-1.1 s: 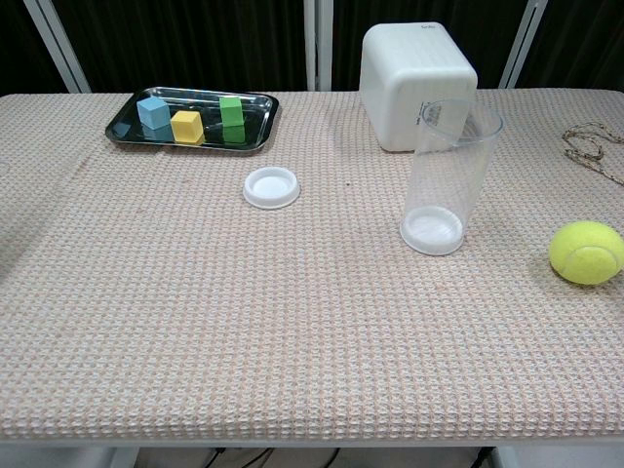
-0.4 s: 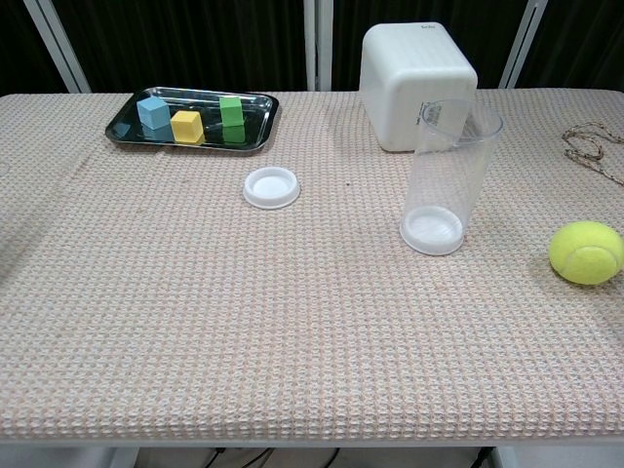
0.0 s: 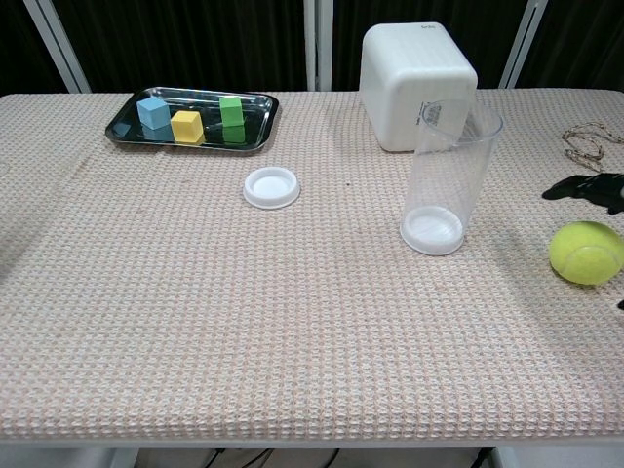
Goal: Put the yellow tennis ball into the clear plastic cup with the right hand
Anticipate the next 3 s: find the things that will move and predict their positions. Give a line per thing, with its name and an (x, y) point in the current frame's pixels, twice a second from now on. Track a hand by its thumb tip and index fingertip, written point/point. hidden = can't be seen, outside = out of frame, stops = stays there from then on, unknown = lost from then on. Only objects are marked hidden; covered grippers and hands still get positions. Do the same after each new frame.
yellow tennis ball: (587, 253) (587, 253) (598, 219) (544, 20) (499, 51) (464, 154) (441, 217)
right hand: (618, 306)/(543, 196) (595, 300)/(532, 222) (596, 255)/(559, 204) (529, 68)/(496, 8) (490, 98)/(454, 36) (493, 112)/(451, 23) outside

